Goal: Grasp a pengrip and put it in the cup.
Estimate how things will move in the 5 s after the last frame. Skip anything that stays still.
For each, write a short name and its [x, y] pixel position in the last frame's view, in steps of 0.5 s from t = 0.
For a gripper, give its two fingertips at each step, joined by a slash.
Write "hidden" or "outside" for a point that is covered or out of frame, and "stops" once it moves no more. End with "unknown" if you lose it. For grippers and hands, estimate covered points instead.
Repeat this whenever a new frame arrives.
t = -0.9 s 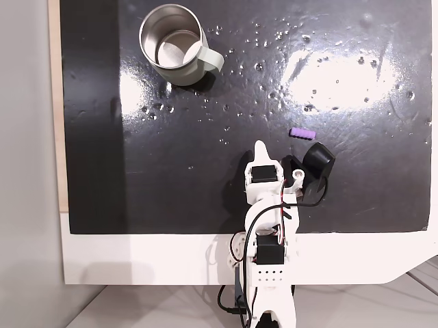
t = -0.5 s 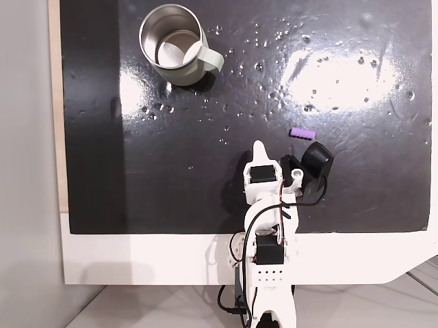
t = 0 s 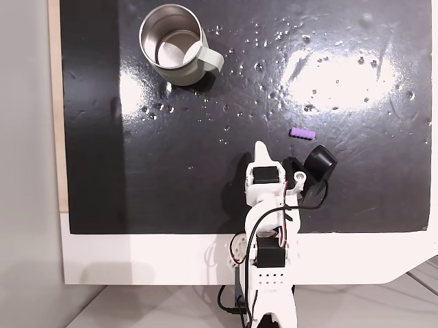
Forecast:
purple pen grip: [302, 133] [302, 133] hidden hidden hidden hidden [302, 133] hidden [300, 138] hidden [206, 47]
gripper: [265, 142]/[265, 142] [282, 143]/[282, 143] [291, 137]/[291, 137] [301, 129]/[302, 127] [317, 130]/[325, 111] [314, 135]/[321, 111] [302, 146]/[305, 122] [306, 147]/[306, 146] [297, 135]/[297, 134] [237, 98]/[237, 97] [210, 41]/[210, 40]

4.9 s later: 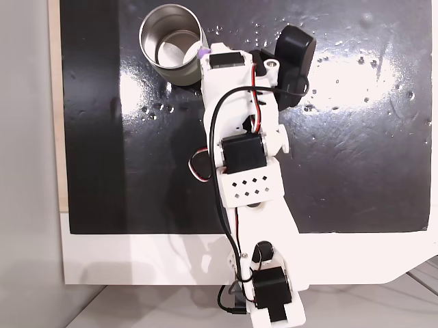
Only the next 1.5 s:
purple pen grip: [213, 51] [180, 29] hidden hidden
gripper: [215, 50]/[215, 50] [182, 30]/[182, 29] [172, 28]/[171, 22] [174, 29]/outside

